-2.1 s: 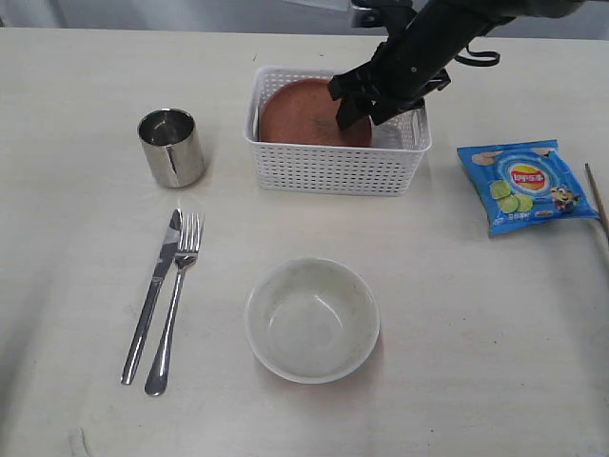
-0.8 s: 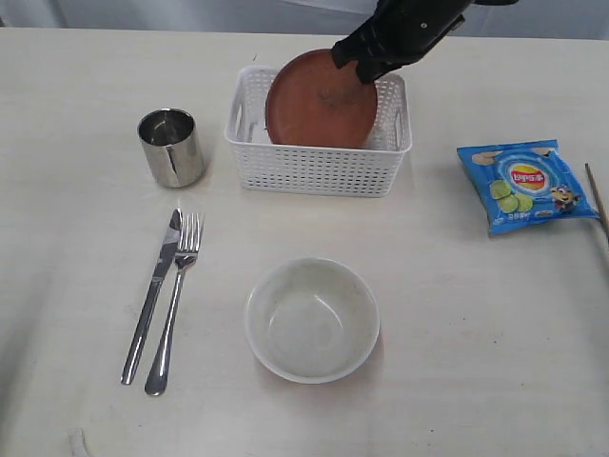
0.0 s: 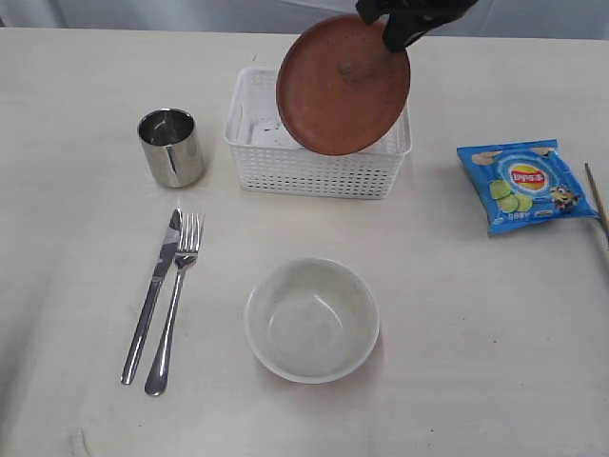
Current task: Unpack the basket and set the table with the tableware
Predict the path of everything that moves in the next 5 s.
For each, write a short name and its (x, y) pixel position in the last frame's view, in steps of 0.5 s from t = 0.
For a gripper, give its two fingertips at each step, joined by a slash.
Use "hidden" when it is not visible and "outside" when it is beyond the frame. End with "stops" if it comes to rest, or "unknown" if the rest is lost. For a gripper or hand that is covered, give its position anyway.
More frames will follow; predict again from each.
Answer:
brown round plate: (344, 85) (327, 115) (299, 148) (307, 135) (318, 135) (291, 177) (301, 204) stops
white plastic basket: (319, 132) (319, 132) (320, 131) (345, 113) (373, 93) stops
blue bag of chips: (526, 186) (526, 186) (526, 186) (526, 186) (526, 186) (526, 186) (526, 186) (526, 186) (527, 186) (496, 157) (443, 120)
robot's right gripper: (389, 45)/(394, 43) (393, 101)/(398, 100) (352, 130)/(357, 130) (367, 108)/(373, 108) (372, 94)/(377, 93) (339, 155)/(344, 154) (379, 164)/(413, 155) (477, 185)/(534, 179) (488, 198)/(528, 189) (515, 167)/(516, 167) (426, 130)/(427, 130)

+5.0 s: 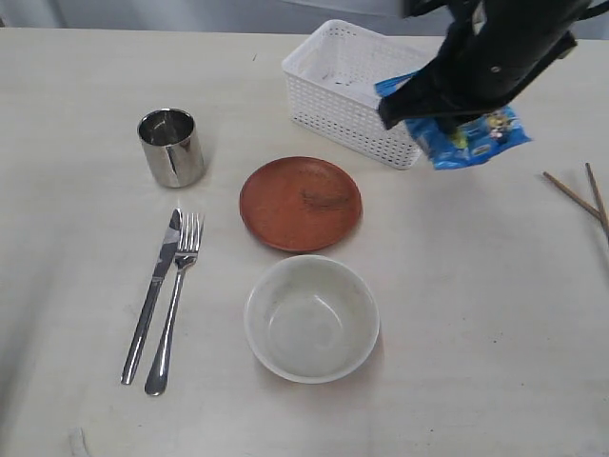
white plastic basket: (373, 93) (373, 93) (373, 93) (373, 93) (374, 94) (376, 96) (410, 73) (509, 5) (497, 34) (502, 54) (507, 92)
blue bag of chips: (453, 116) (304, 172) (308, 193) (307, 192) (307, 192) (307, 192) (304, 200) stops
dark red wooden spoon: hidden hidden hidden hidden hidden hidden hidden (528, 25) (542, 48) (558, 62) (515, 112)
robot's right gripper: (441, 126)/(442, 126) (300, 173)/(300, 173) (286, 206)/(318, 183) (330, 90)/(386, 64) (445, 62)/(499, 78) (426, 127)/(449, 134) (480, 89)/(482, 89) outside outside outside outside

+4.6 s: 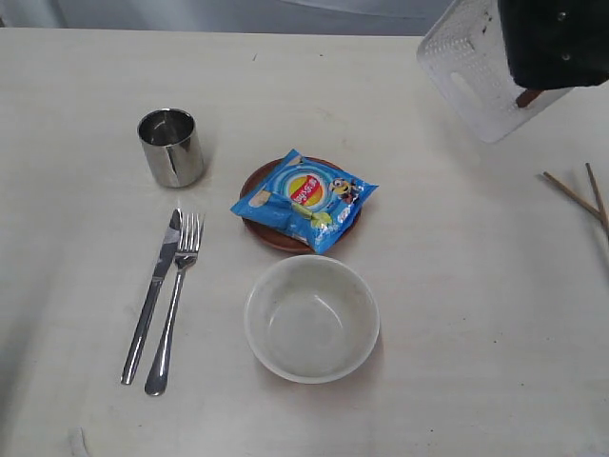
white plastic basket: (504, 57) (508, 101) (520, 103) (523, 73) (457, 40) (400, 56) (368, 105) stops
dark red wooden spoon: (561, 65) (504, 124) (461, 172) (434, 204) (436, 204) (436, 204) (436, 204) (436, 204) (436, 204) (437, 205) (442, 207)
robot's right gripper: outside outside outside outside outside (459, 76)/(461, 76) (431, 91)/(474, 95) (478, 175)/(521, 161) (440, 219)/(432, 177) (452, 229)/(438, 191) (444, 215)/(440, 204)

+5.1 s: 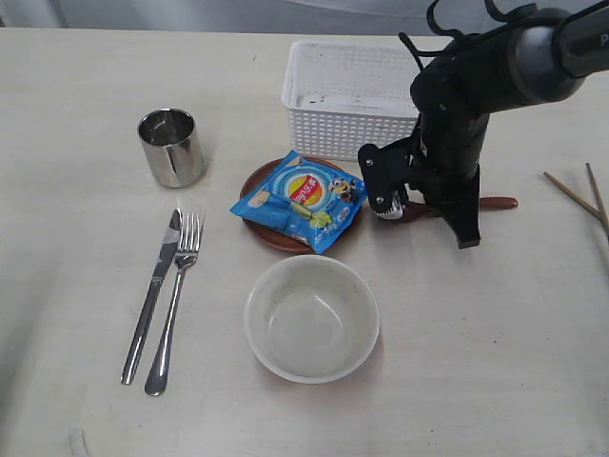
dark red wooden spoon: (443, 208) (454, 202) (448, 210) (385, 270) (372, 288) (362, 294) (351, 299) (341, 303) stops
robot's right gripper: (444, 214)/(442, 206) (471, 207)/(468, 199) (455, 216)/(451, 206) (378, 275)/(374, 265) (375, 299)/(372, 288) (347, 304)/(344, 294) (345, 310)/(335, 275) (383, 300)/(373, 256) (528, 162)/(562, 134) (599, 212)/outside (587, 252)/outside

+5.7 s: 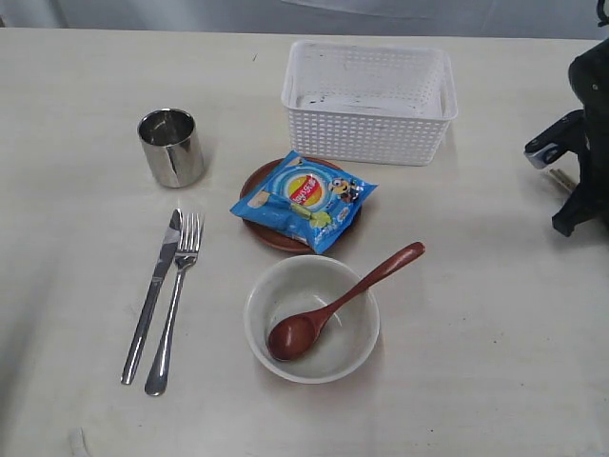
wooden chopstick: (605, 223) (604, 231) (553, 281) (461, 289) (369, 298) (288, 326) (299, 335) (305, 330) stops
wooden chopstick: (605, 221) (601, 233) (552, 271) (533, 280) (515, 288) (503, 293) stops
robot's right gripper: outside (604, 246)/(607, 243) (537, 262)/(542, 262) (494, 231)/(499, 232) (468, 173)/(473, 175) (261, 312)/(268, 312) (291, 291)/(297, 291) (292, 295)/(299, 296) (272, 286)/(316, 287) (347, 196)/(395, 184) (494, 211)/(545, 205)

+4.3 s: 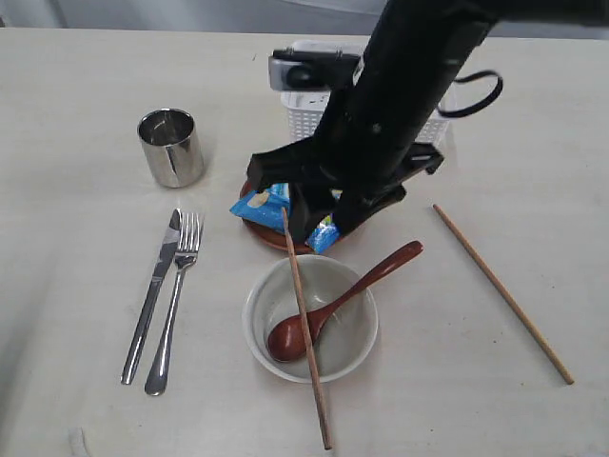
wooden chopstick: (503, 293) (503, 293) (503, 293) (503, 293) (503, 293) (519, 282) (417, 275) (360, 311) (337, 323) (337, 317) (338, 316)
robot's right gripper: (292, 236)/(337, 229) (451, 153)/(503, 146) (492, 267)/(533, 253) (481, 288)/(514, 273) (484, 298)/(514, 284) (512, 299)/(517, 296) (412, 242)/(419, 241) (331, 304)/(337, 303) (325, 301)/(331, 300) (311, 302)/(343, 299) (306, 266)/(351, 259)

